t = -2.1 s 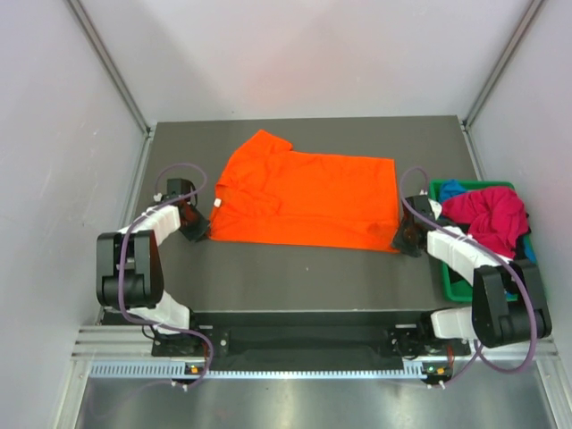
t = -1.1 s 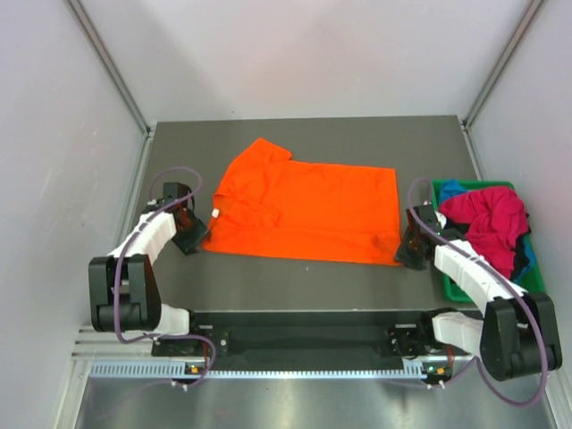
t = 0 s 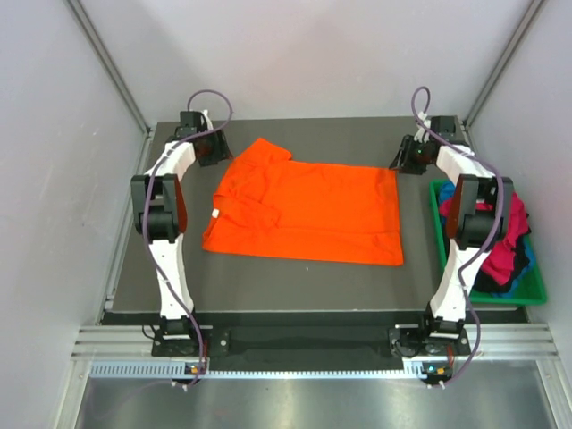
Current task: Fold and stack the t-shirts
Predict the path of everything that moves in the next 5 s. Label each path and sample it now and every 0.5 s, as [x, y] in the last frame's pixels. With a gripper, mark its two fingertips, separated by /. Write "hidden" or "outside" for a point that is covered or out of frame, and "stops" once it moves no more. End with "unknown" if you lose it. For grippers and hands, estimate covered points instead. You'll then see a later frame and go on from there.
orange t-shirt: [301, 207] [301, 207] [301, 207] [301, 207] [302, 206] [303, 212] [303, 221] stops
robot's left gripper: [218, 162]/[232, 157] [234, 155]/[244, 152] [248, 152]/[248, 152] [241, 151]/[241, 151] [231, 142]/[231, 142] [227, 161]/[227, 161] [222, 179]/[222, 179] [221, 196]/[221, 196] [221, 204]/[221, 204] [212, 213]/[215, 211] [217, 202]/[224, 199]
robot's right gripper: [390, 169]/[397, 171] [388, 171]/[395, 173] [391, 172]/[395, 172] [396, 176]/[396, 176] [397, 168]/[397, 168] [402, 181]/[402, 181] [402, 200]/[402, 200] [399, 217]/[399, 217] [401, 225]/[406, 228] [389, 224]/[393, 226] [347, 207]/[354, 208]

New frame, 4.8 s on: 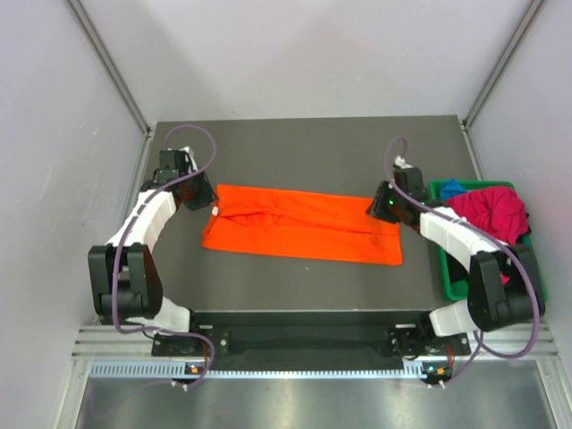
robot's left gripper: [210, 203]/[218, 200] [224, 194]/[232, 190] [229, 195]/[236, 192] [236, 192]/[236, 192] [239, 200]/[239, 200] [238, 228]/[239, 228] [222, 214]/[230, 212] [264, 221]/[267, 221] [270, 235]/[273, 234] [256, 216]/[261, 214] [213, 198]/[218, 194]
robot's right gripper: [368, 212]/[373, 214] [301, 196]/[309, 195] [299, 198]/[306, 196] [300, 199]/[307, 198] [303, 201]/[310, 200] [307, 206]/[314, 205] [311, 210]/[319, 209] [315, 212]/[322, 211] [317, 216]/[325, 215] [310, 216]/[318, 215] [268, 211]/[279, 210]

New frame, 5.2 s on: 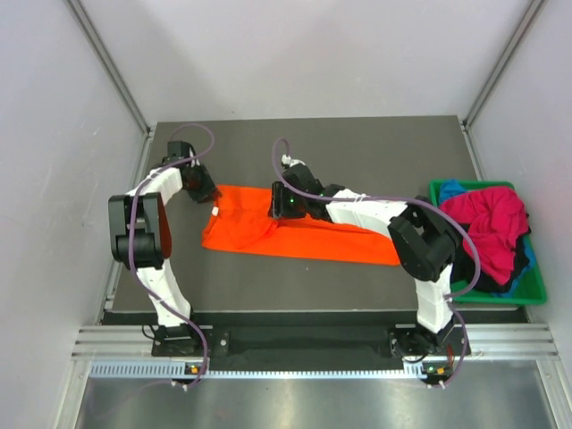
orange t-shirt: [302, 224] [302, 224] [302, 224] [302, 224] [302, 224] [302, 224] [302, 224] [302, 224] [302, 224] [300, 221] [296, 210]
robot's left gripper: [215, 198]/[220, 195] [220, 192]/[220, 192] [216, 198]/[216, 198] [207, 193]/[214, 190] [231, 230]/[234, 228] [225, 239]/[227, 238] [212, 229]/[217, 226] [205, 249]/[210, 246] [201, 251]/[206, 247] [199, 236]/[199, 236] [212, 168]/[212, 168]
robot's right gripper: [269, 215]/[281, 214] [274, 226]/[275, 226] [278, 231]/[279, 231] [277, 226]/[285, 226] [273, 221]/[275, 221] [269, 232]/[269, 232] [268, 229]/[268, 229] [277, 226]/[277, 226] [277, 228]/[278, 227] [276, 204]/[278, 203] [304, 183]/[307, 183]

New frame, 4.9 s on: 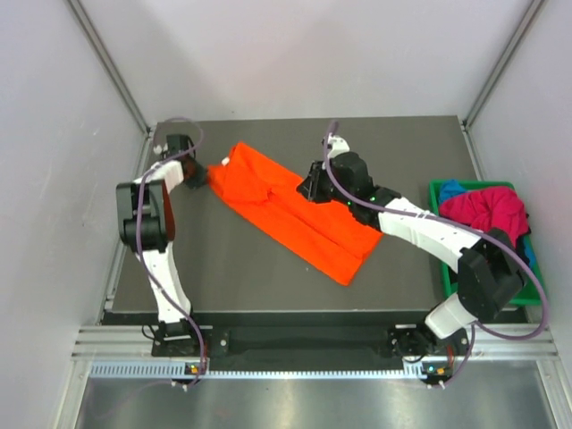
orange t-shirt: [297, 212] [292, 203] [290, 202] [290, 202] [290, 202] [291, 206] [292, 216] [294, 221] [295, 225] [295, 219] [290, 208]
robot's left gripper: [207, 182]/[207, 182] [218, 150]/[225, 142] [217, 180]/[227, 173] [268, 255]/[281, 249] [289, 272]/[303, 267] [294, 270]/[294, 270] [257, 276]/[271, 272] [227, 216]/[236, 210] [245, 197]/[252, 192] [256, 184]/[256, 184] [247, 172]/[256, 166]
robot's right gripper: [299, 187]/[302, 187] [312, 175]/[315, 175] [337, 190]/[341, 190] [357, 226]/[366, 226] [360, 242]/[369, 241] [363, 246]/[363, 246] [354, 278]/[354, 278] [351, 290]/[351, 290] [350, 287]/[350, 287] [348, 278]/[354, 281] [320, 237]/[327, 238]

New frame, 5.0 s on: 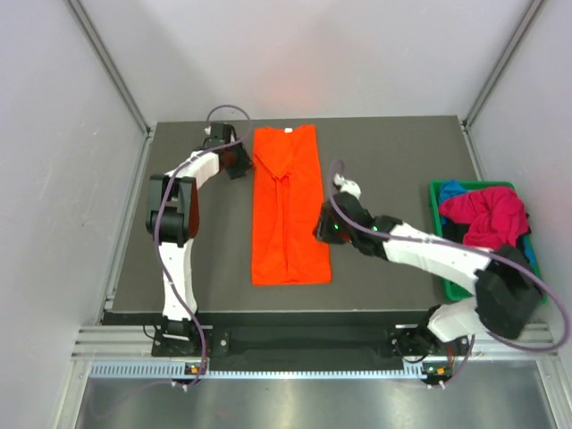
robot's left gripper: [245, 173]/[254, 168] [241, 215]/[247, 210] [253, 244]/[258, 241] [261, 250]/[266, 248] [258, 272]/[263, 270] [264, 244]/[273, 241] [247, 265]/[260, 259] [243, 276]/[255, 271] [245, 274]/[247, 273] [258, 265]/[258, 265] [254, 280]/[254, 280]
robot's right gripper: [316, 231]/[323, 232] [278, 197]/[286, 197] [282, 201]/[284, 201] [286, 202]/[286, 202] [285, 202]/[285, 202] [284, 195]/[287, 195] [279, 227]/[279, 227] [284, 240]/[284, 240] [277, 235]/[277, 235] [277, 254]/[277, 254] [276, 254]/[276, 254]

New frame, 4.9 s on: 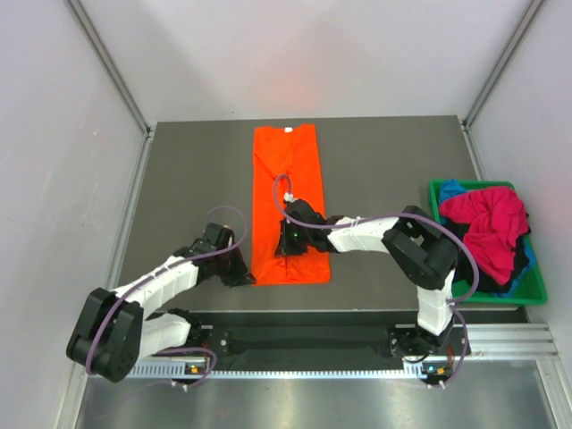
orange t-shirt: [290, 207] [290, 207] [290, 207] [290, 207] [290, 207] [290, 207] [290, 210] [293, 221] [295, 220] [294, 208] [293, 196]
robot's left gripper: [254, 280]/[254, 280] [246, 262]/[254, 258] [241, 278]/[250, 274] [248, 279]/[254, 276] [249, 280]/[253, 278] [252, 279]/[252, 279] [252, 280]/[252, 280] [258, 292]/[258, 292] [269, 262]/[269, 262] [263, 216]/[263, 216] [263, 190]/[263, 190]
robot's right gripper: [276, 254]/[276, 254] [275, 252]/[278, 252] [316, 273]/[325, 273] [325, 282]/[334, 283] [325, 278]/[332, 279] [328, 279]/[330, 279] [331, 281]/[331, 281] [333, 298]/[333, 298] [333, 268]/[333, 268] [330, 222]/[330, 222] [325, 190]/[325, 190]

